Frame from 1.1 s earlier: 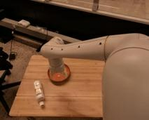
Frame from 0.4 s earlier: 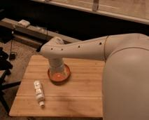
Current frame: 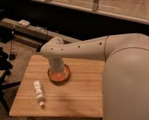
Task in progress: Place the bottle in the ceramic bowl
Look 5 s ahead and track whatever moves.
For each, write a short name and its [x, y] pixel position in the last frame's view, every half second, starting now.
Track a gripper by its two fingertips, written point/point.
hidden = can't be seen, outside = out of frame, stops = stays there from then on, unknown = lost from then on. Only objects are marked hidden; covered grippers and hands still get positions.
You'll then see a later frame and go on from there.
robot's right gripper: [52, 79]/[67, 77] [52, 79]/[67, 77] [52, 79]/[67, 77] [45, 81]/[60, 77] [35, 86]/[49, 81] [33, 89]/[47, 84] [30, 92]/[44, 86] [30, 93]/[43, 87] [31, 94]/[44, 87] [32, 95]/[44, 88] [36, 93]/[41, 91]

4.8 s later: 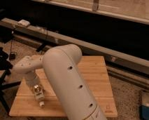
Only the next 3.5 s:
white plastic bottle: [39, 94] [38, 93] [39, 81] [47, 73] [55, 70] [57, 71] [58, 72] [60, 73]
robot's right gripper: [34, 95]/[42, 90] [37, 90]/[38, 89] [39, 78]/[40, 77] [48, 70]/[49, 70] [56, 67]/[57, 67] [55, 69]/[62, 67] [51, 71]/[65, 67] [50, 71]/[65, 67]

